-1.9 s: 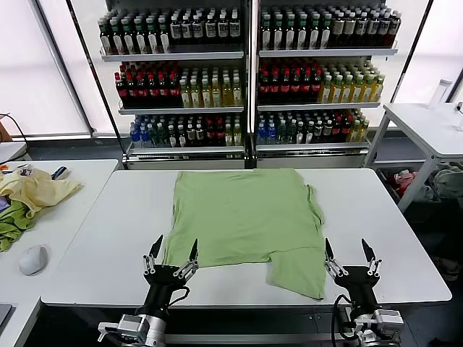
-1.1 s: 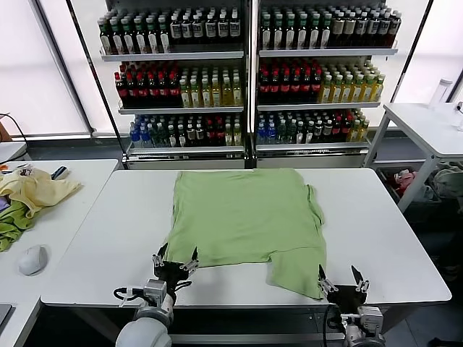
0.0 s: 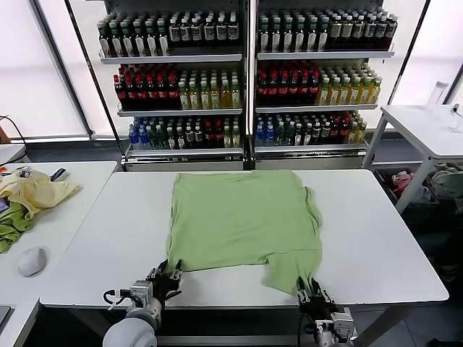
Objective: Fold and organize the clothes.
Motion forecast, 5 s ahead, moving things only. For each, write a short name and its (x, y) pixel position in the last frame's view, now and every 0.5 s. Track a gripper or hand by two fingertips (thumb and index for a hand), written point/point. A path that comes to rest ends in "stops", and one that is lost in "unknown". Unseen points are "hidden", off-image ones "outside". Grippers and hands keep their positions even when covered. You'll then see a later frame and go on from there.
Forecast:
green shirt: (246, 224) (246, 226) (246, 215) (245, 207) (244, 205) (243, 205) (243, 205) (239, 205) (239, 211) (243, 226) (246, 244)
robot's left gripper: (170, 267)/(179, 267) (174, 262)/(176, 262) (169, 238)/(171, 238) (174, 222)/(175, 222) (174, 217)/(178, 217) (162, 220)/(181, 222) (164, 227)/(184, 228) (171, 230)/(176, 230) (170, 232)/(172, 232) (166, 251)/(168, 251) (160, 273)/(167, 274)
robot's right gripper: (308, 294)/(302, 294) (318, 270)/(316, 270) (323, 237)/(321, 237) (319, 214)/(317, 215) (313, 210)/(306, 212) (326, 222)/(305, 225) (319, 231)/(299, 232) (307, 234)/(303, 234) (310, 242)/(308, 242) (324, 267)/(322, 267) (335, 282)/(325, 285)

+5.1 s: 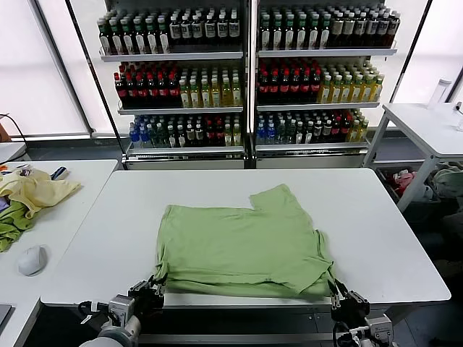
green shirt: (246, 248) (246, 249) (245, 249) (245, 249) (244, 249) (244, 250) (244, 250) (244, 251) (245, 255) (246, 262) (246, 265)
human hand: outside outside (460, 127)/(444, 143) (460, 129)/(433, 149) (460, 134)/(432, 158) outside outside outside outside outside outside
robot's left gripper: (158, 274)/(168, 276) (142, 256)/(170, 262) (155, 223)/(182, 226) (158, 205)/(182, 207) (163, 207)/(183, 209) (173, 214)/(179, 214) (174, 212)/(176, 212) (172, 207)/(174, 207) (173, 219)/(174, 219) (171, 238)/(172, 238) (166, 245)/(173, 246)
robot's right gripper: (339, 279)/(325, 282) (349, 248)/(318, 254) (320, 210)/(293, 213) (305, 190)/(281, 192) (295, 196)/(276, 197) (287, 201)/(281, 201) (286, 196)/(284, 196) (298, 197)/(296, 197) (313, 214)/(311, 214) (319, 234)/(317, 234) (321, 247)/(313, 247)

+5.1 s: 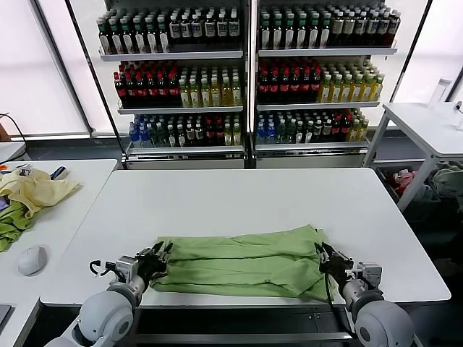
green shirt: (246, 265) (246, 265) (246, 265) (224, 260) (182, 252) (188, 251) (199, 254) (200, 256) stops
robot's left gripper: (162, 242)/(173, 244) (147, 250)/(175, 252) (157, 261)/(176, 259) (156, 258)/(159, 258) (100, 222)/(103, 222) (146, 213)/(149, 212) (198, 225)/(202, 225) (214, 234)/(234, 236) (165, 231)/(191, 230) (153, 246)/(178, 244) (173, 248)/(184, 246)
robot's right gripper: (323, 247)/(312, 248) (333, 247)/(306, 249) (336, 246)/(307, 247) (337, 242)/(308, 243) (338, 237)/(308, 238) stops

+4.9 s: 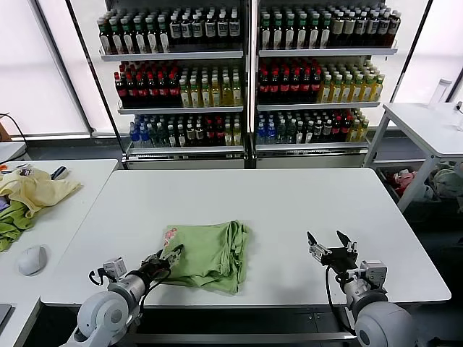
green shirt: (203, 256) (205, 255) (181, 247) (94, 218) (144, 222) (194, 226) (223, 228) (224, 228) (221, 226) (238, 219) (249, 215)
human hand: outside (454, 178)/(443, 177) (447, 136)/(435, 150) outside outside outside outside outside outside outside outside
robot's left gripper: (171, 250)/(184, 247) (175, 242)/(176, 240) (152, 227)/(153, 226) (86, 189)/(88, 188) (175, 203)/(177, 203) (252, 208)/(260, 210) (234, 193)/(259, 199) (171, 201)/(200, 203) (155, 211)/(185, 213) (152, 216)/(182, 219) (157, 219)/(187, 222)
robot's right gripper: (336, 235)/(307, 237) (336, 237)/(307, 238) (338, 234)/(308, 235) (336, 232)/(307, 232) (337, 227)/(307, 228) (337, 224)/(307, 224) (316, 224)/(288, 224) (278, 226)/(252, 224) (263, 222)/(250, 220) (272, 209)/(270, 209) (300, 188)/(286, 191)

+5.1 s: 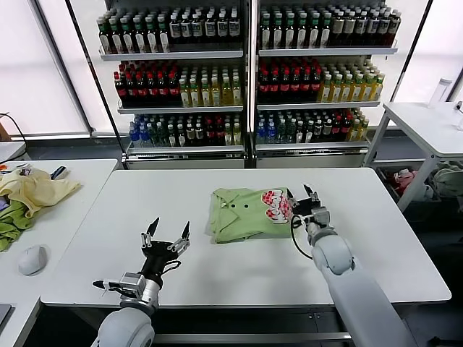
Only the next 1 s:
robot's left gripper: (158, 220)/(188, 223) (155, 219)/(186, 224) (147, 217)/(179, 223)
robot's right gripper: (304, 188)/(287, 192) (335, 210)/(305, 214) (351, 225)/(318, 228)

